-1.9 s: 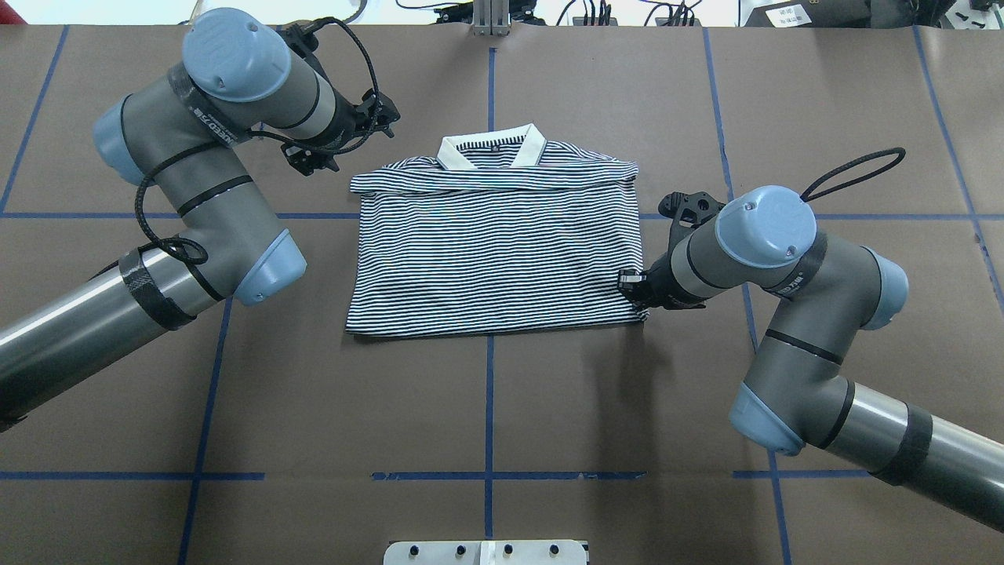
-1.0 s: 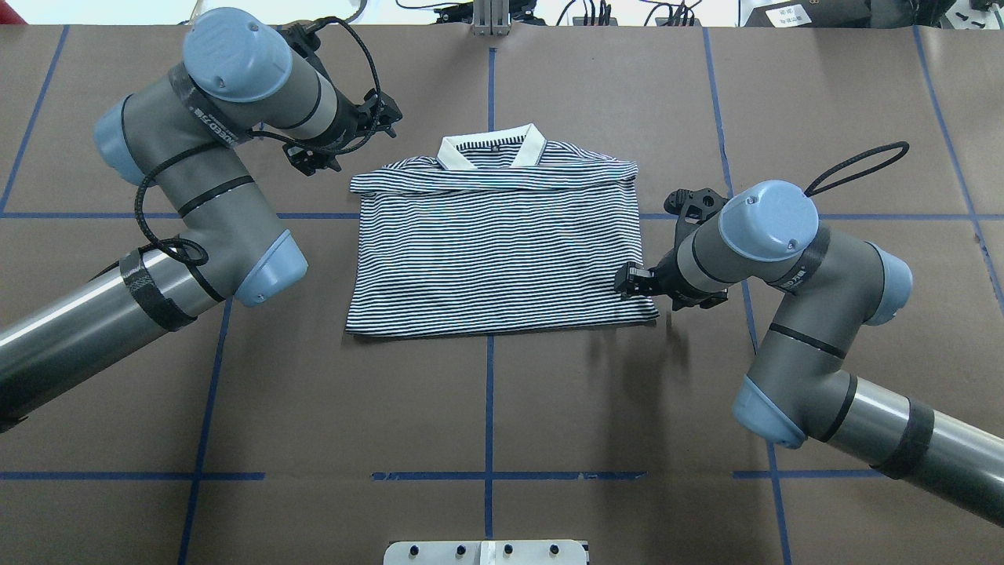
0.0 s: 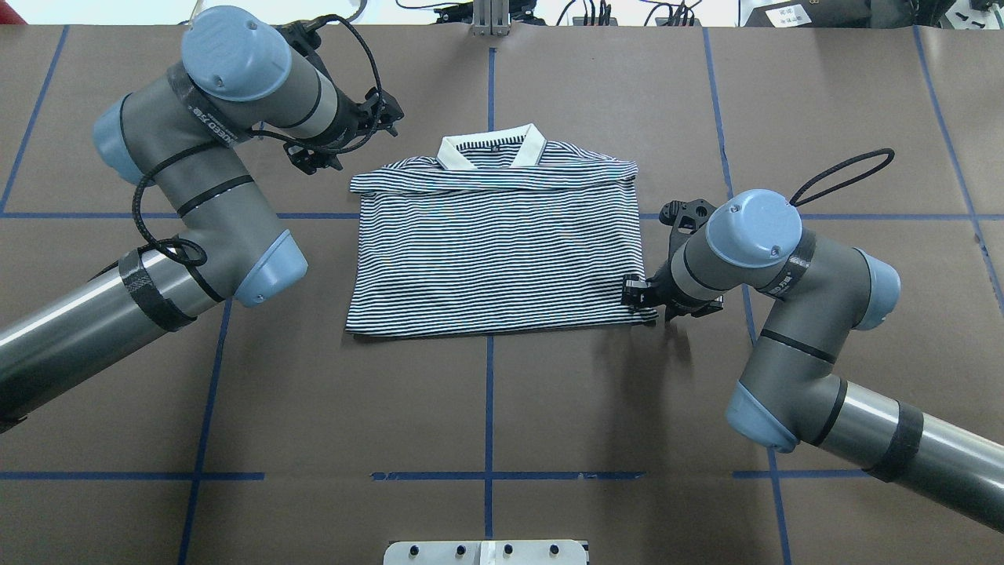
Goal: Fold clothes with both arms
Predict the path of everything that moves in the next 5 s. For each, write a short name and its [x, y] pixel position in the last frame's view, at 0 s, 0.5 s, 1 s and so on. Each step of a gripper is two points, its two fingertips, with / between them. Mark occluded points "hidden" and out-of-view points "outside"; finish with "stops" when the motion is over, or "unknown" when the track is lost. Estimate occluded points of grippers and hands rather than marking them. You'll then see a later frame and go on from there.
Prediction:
striped polo shirt with white collar: [496, 240] [497, 240] [498, 240] [506, 246] [581, 311] [626, 371] [632, 391] stops
robot's left gripper: [341, 163]/[391, 132] [341, 162]/[392, 132] [341, 163]/[392, 132] [344, 160]/[395, 130] [358, 176]/[410, 144] [384, 212]/[436, 178] [400, 243]/[452, 210] [420, 342]/[469, 307] [432, 410]/[474, 374] [433, 421]/[471, 388] [452, 406]/[455, 404]
robot's right gripper: [631, 309]/[663, 314] [630, 308]/[662, 314] [643, 307]/[648, 307] [657, 314]/[659, 314] [733, 411]/[734, 412] [766, 507]/[767, 508] [748, 544]/[775, 545] [696, 454]/[762, 465] [694, 380]/[757, 397] [697, 368]/[760, 387] [698, 367]/[761, 386]

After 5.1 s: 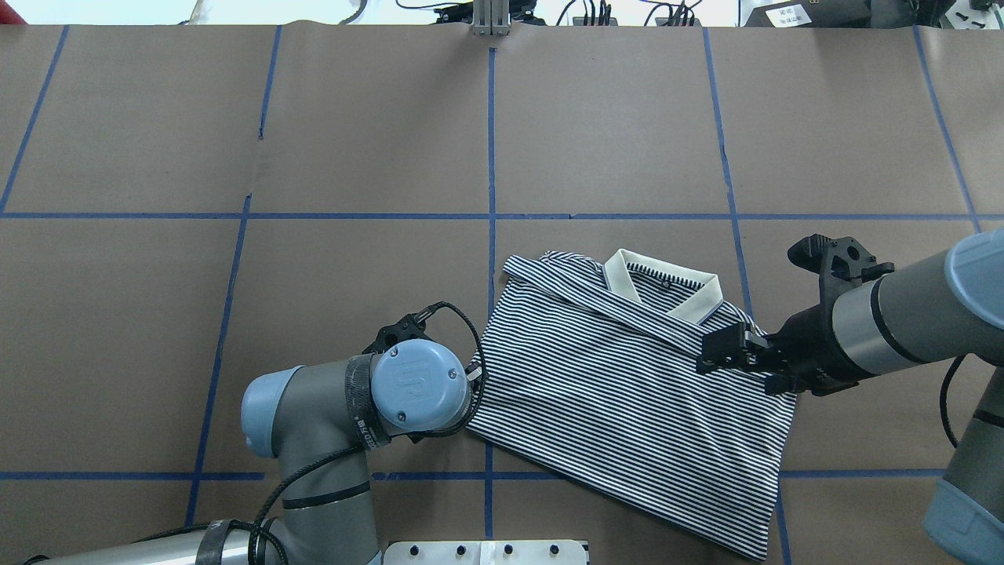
striped polo shirt with white collar: [632, 394] [619, 382] [567, 356] [532, 320] [514, 293] [505, 276] stops
robot's left gripper: [453, 405]/[454, 403] [436, 360]/[438, 358] [401, 274]/[403, 273] [403, 193]/[405, 192] [428, 146]/[430, 145] [422, 128]/[432, 125] [393, 111]/[437, 100] [361, 141]/[416, 127] [329, 199]/[389, 186] [319, 226]/[380, 214] [320, 231]/[380, 220]
robot's right gripper: [698, 367]/[761, 386] [697, 367]/[760, 386] [694, 364]/[756, 383] [683, 351]/[745, 370] [667, 340]/[728, 359] [657, 329]/[717, 347] [646, 313]/[706, 329] [606, 317]/[667, 324] [550, 357]/[614, 356] [540, 384]/[601, 377] [546, 389]/[605, 379]

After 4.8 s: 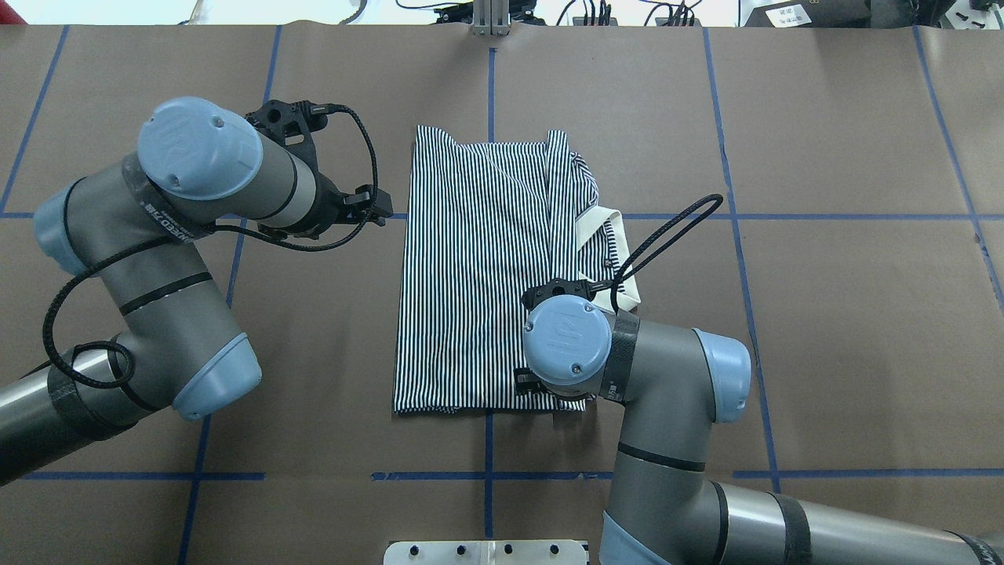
robot's left gripper: [320, 231]/[380, 219] [321, 232]/[381, 220] [325, 234]/[385, 220] [333, 238]/[393, 222] stops
robot's right gripper: [543, 387]/[602, 379] [554, 390]/[612, 377] [571, 374]/[628, 359] [635, 353]/[695, 334] [624, 327]/[684, 306] [563, 345]/[619, 322] [573, 371]/[628, 347] [609, 357]/[664, 334] [668, 327]/[725, 303] [574, 277]/[629, 255] [556, 282]/[608, 261]

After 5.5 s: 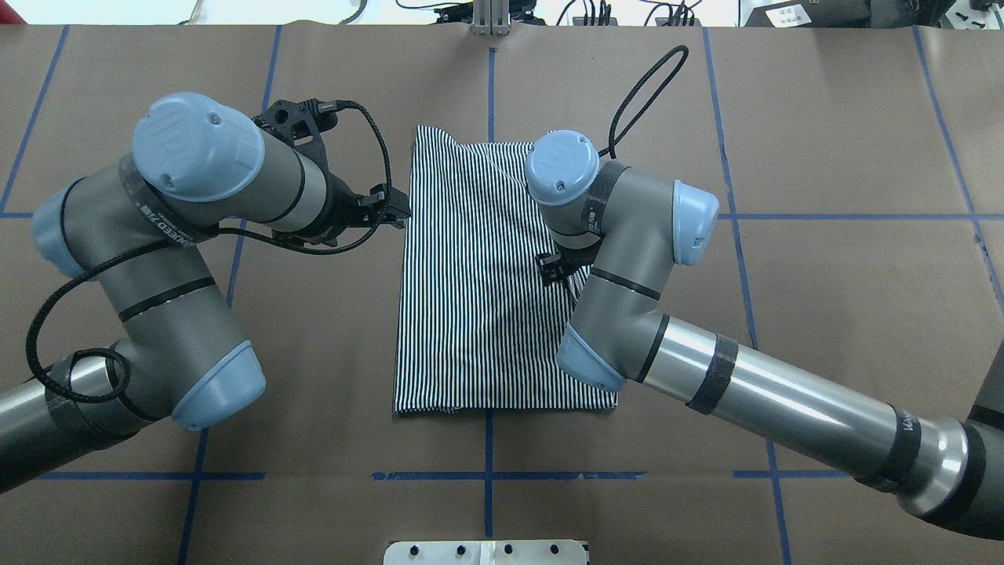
robot's left gripper: [338, 238]/[399, 222] [342, 237]/[403, 220] [334, 231]/[396, 214] [283, 227]/[349, 217] [273, 223]/[342, 213] [275, 222]/[344, 212] [277, 222]/[345, 211] [274, 224]/[343, 213] [261, 210]/[329, 200] stops
robot's right gripper: [578, 277]/[629, 256] [667, 238]/[718, 211] [614, 194]/[667, 169] [574, 189]/[624, 166] [552, 209]/[600, 186] [558, 210]/[606, 187] [622, 159]/[670, 134] [619, 140]/[668, 117] [543, 163]/[592, 142] [539, 164]/[586, 143] [579, 139]/[625, 115]

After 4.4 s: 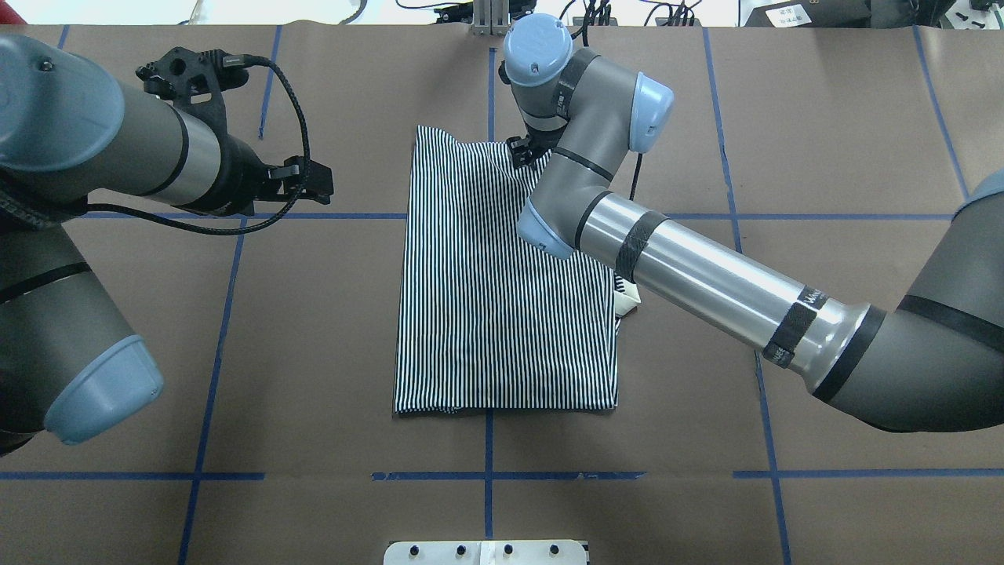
robot's left gripper: [256, 206]/[325, 196] [255, 205]/[325, 195] [256, 204]/[325, 194] [267, 225]/[335, 208] [328, 301]/[389, 274] [374, 360]/[427, 327] [380, 387]/[431, 354] [386, 412]/[437, 377] [382, 411]/[430, 379] [391, 404]/[421, 384] [404, 398]/[416, 390]
robot's right gripper: [535, 166]/[582, 145] [564, 148]/[610, 125] [605, 120]/[651, 93] [581, 130]/[631, 111] [591, 201]/[650, 193] [614, 250]/[676, 247] [611, 255]/[674, 253] stops

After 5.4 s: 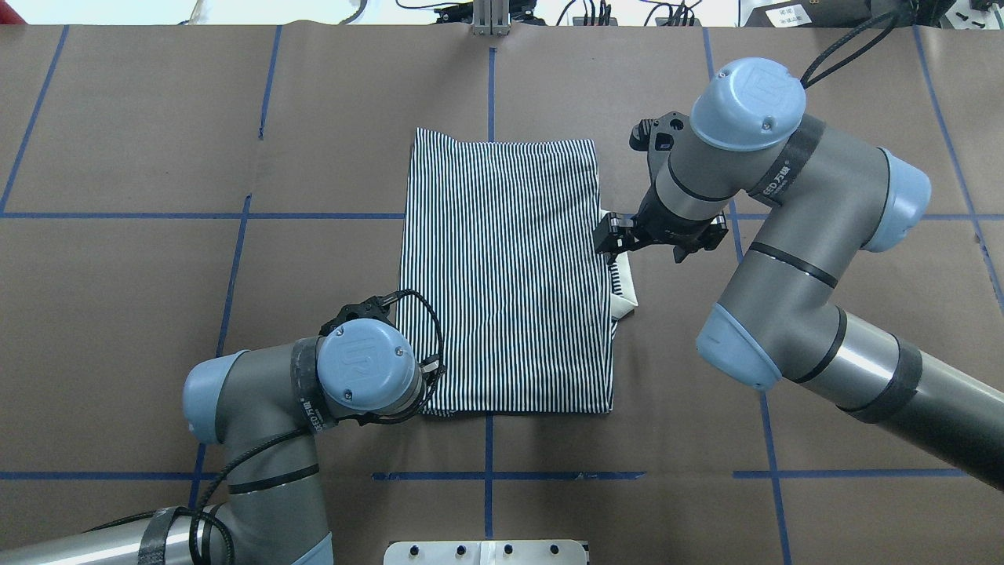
robot's right gripper: [610, 260]/[672, 258] [575, 286]/[637, 301] [528, 345]/[579, 379] [544, 367]/[592, 404] [547, 365]/[597, 396] [546, 367]/[600, 394] [548, 365]/[601, 391] [551, 367]/[598, 390] [559, 370]/[588, 385] [567, 373]/[569, 374] [559, 372]/[561, 372]

